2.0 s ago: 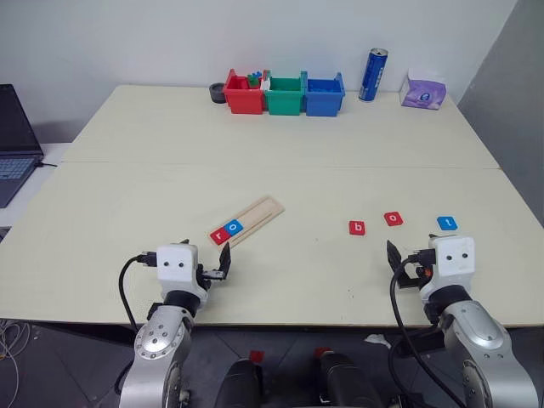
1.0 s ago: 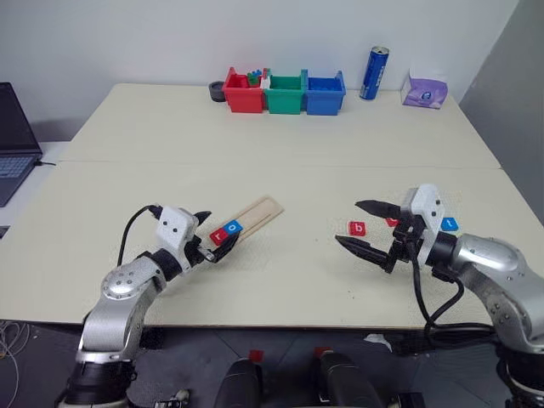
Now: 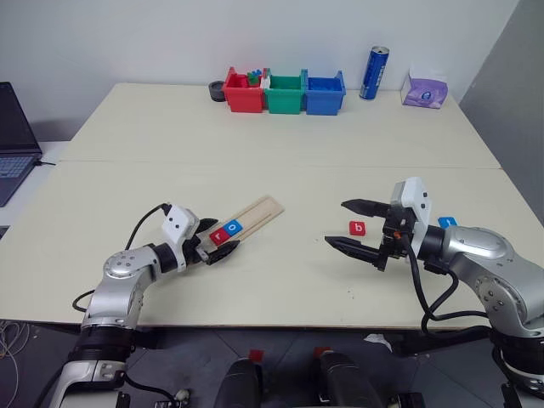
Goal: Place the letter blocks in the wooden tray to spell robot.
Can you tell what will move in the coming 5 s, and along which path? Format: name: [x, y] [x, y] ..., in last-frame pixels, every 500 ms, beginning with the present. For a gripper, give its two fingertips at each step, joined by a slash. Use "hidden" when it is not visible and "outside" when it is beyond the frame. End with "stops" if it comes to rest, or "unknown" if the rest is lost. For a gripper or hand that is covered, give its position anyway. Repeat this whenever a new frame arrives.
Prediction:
wooden tray: [246, 223] [246, 223] [248, 223] [255, 228] [283, 252] stops
red letter r block: [220, 235] [220, 235] [221, 236] [227, 238] [250, 251] [252, 248] stops
blue letter o block: [233, 227] [233, 227] [234, 227] [241, 231] [266, 249] [268, 248] stops
left gripper: [218, 220]/[241, 241] [219, 223]/[241, 245] [220, 222]/[240, 244] [227, 227]/[243, 249] [257, 239]/[260, 269] [259, 236]/[259, 268] [259, 233]/[257, 268] [265, 227]/[274, 264] [267, 229]/[285, 263] [267, 230]/[287, 262] [271, 231]/[290, 263]
right gripper: [324, 237]/[341, 204] [324, 235]/[342, 203] [323, 235]/[341, 202] [322, 234]/[341, 202] [325, 234]/[342, 202] [327, 233]/[346, 201] [332, 232]/[354, 204] [343, 237]/[377, 216] [346, 229]/[381, 219] [344, 229]/[375, 223] [353, 234]/[370, 231]

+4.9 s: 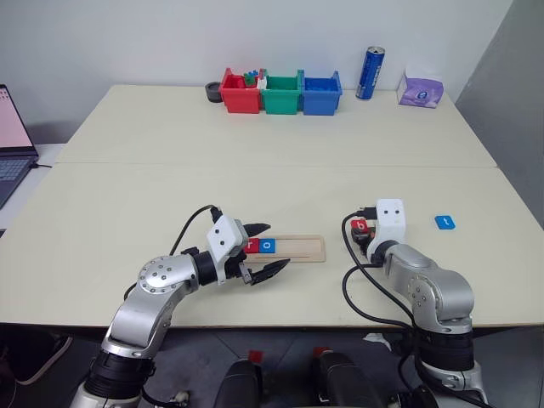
red letter b block: [360, 226] [364, 251] [363, 259] [363, 261] [363, 261] [350, 253] [323, 244] [297, 241] [293, 244] stops
left gripper: [271, 226]/[291, 258] [272, 245]/[290, 280] [278, 248]/[294, 285] [291, 246]/[304, 287] [296, 248]/[308, 290] [282, 243]/[293, 283] [254, 238]/[268, 274] [232, 236]/[249, 269] [232, 237]/[250, 271] [233, 237]/[251, 270] [254, 225]/[272, 258]
right gripper: [352, 228]/[369, 225] [360, 256]/[378, 246] [371, 266]/[393, 242] [362, 275]/[368, 241] [359, 274]/[359, 247] [348, 263]/[349, 244] [322, 254]/[323, 236] [297, 250]/[298, 232] [293, 252]/[293, 235] [291, 256]/[292, 229] [323, 236]/[335, 205]

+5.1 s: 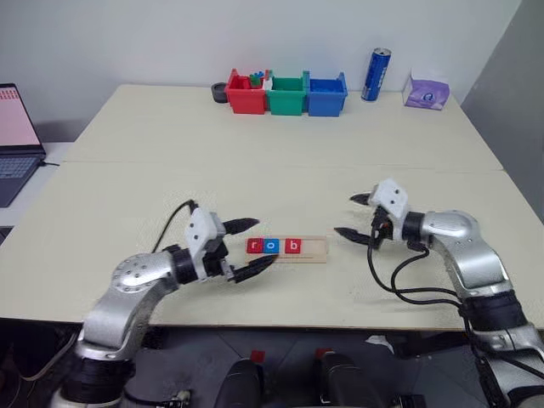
red letter o block: hidden [393, 218] [393, 218] [393, 218] [393, 224] [368, 266] [362, 269] [362, 269] [362, 269] [357, 266] [334, 252]
left gripper: [260, 221]/[279, 254] [302, 215]/[324, 247] [310, 213]/[332, 245] [311, 212]/[333, 245] [313, 213]/[335, 245] [302, 239]/[319, 276] [302, 239]/[317, 277] [303, 239]/[314, 279] [307, 242]/[315, 285] [305, 243]/[313, 286] [280, 234]/[290, 275]
right gripper: [333, 229]/[349, 199] [378, 222]/[410, 210] [374, 225]/[408, 218] [374, 219]/[408, 215] [384, 225]/[402, 224] [359, 268]/[377, 261] [355, 261]/[383, 245] [378, 275]/[383, 239] [366, 286]/[364, 251] [354, 276]/[353, 252] [335, 262]/[336, 244]

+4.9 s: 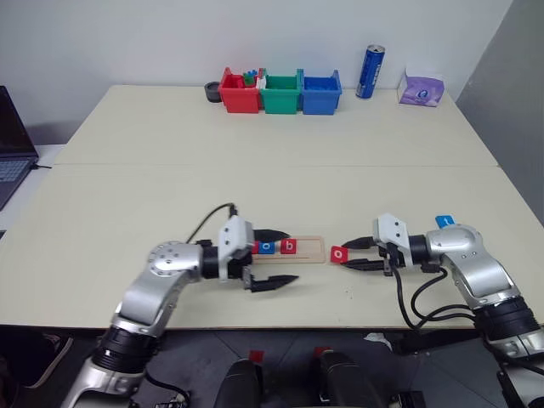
red letter o block: [339, 254] [316, 246] [312, 245] stops
left gripper: [290, 235]/[299, 277] [251, 231]/[264, 268] [256, 229]/[269, 267] [256, 229]/[269, 267] [257, 229]/[269, 267] [259, 230]/[271, 268] [261, 231]/[273, 268] [256, 233]/[269, 271] stops
right gripper: [340, 263]/[341, 247] [318, 255]/[318, 237] [313, 254]/[314, 235] [313, 259]/[314, 232] [314, 259]/[315, 229] [315, 254]/[315, 236] [316, 248]/[316, 242] stops

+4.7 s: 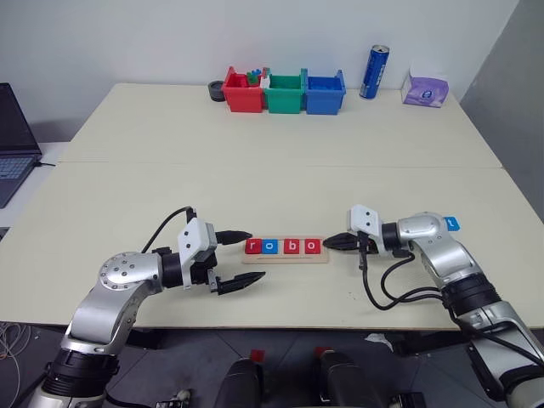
red letter o block: [313, 246] [308, 246] [304, 246] [301, 247] [301, 247] [301, 247] [301, 247] [301, 247] hidden [301, 247] [301, 247]
blue letter t block: [447, 224] [447, 224] [447, 224] [447, 224] [447, 224] [447, 224] [448, 224] [449, 224] [415, 234] [376, 255] [365, 262]
left gripper: [252, 235]/[265, 273] [252, 235]/[265, 272] [252, 234]/[265, 271] [258, 231]/[272, 268] [292, 220]/[308, 256] [325, 208]/[343, 244] [346, 202]/[364, 238] [355, 200]/[372, 237] [339, 212]/[353, 253] [313, 231]/[327, 273] [302, 236]/[317, 278]
right gripper: [323, 245]/[323, 241] [316, 245]/[316, 242] [310, 245]/[310, 242] [315, 243]/[318, 240] [361, 233]/[378, 230] [406, 222]/[438, 220] [431, 218]/[464, 216] [436, 222]/[459, 222] [405, 237]/[424, 231] [360, 258]/[386, 244] [350, 260]/[375, 237]

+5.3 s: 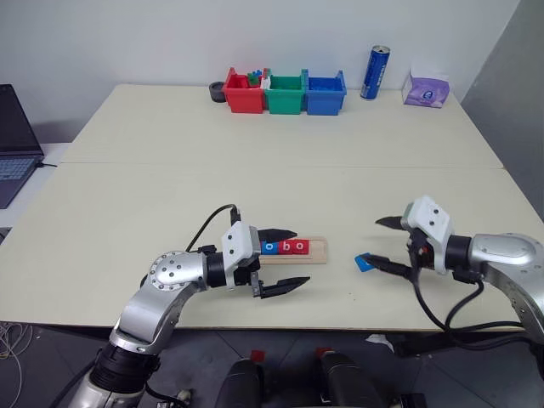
blue letter t block: [365, 262] [365, 262] [365, 261] [345, 252] [325, 243] [320, 242] [320, 245] stops
left gripper: [298, 234]/[311, 277] [292, 237]/[304, 280] [290, 237]/[301, 282] [276, 230]/[287, 275] [256, 220]/[272, 261] stops
right gripper: [360, 255]/[375, 222] [355, 280]/[357, 243] [356, 274]/[355, 249] [336, 261]/[336, 244] [315, 251]/[316, 235] [311, 250]/[312, 234] [310, 253]/[311, 236] [313, 249]/[316, 226] [315, 249]/[317, 221] [313, 251]/[314, 235] [311, 254]/[312, 248]

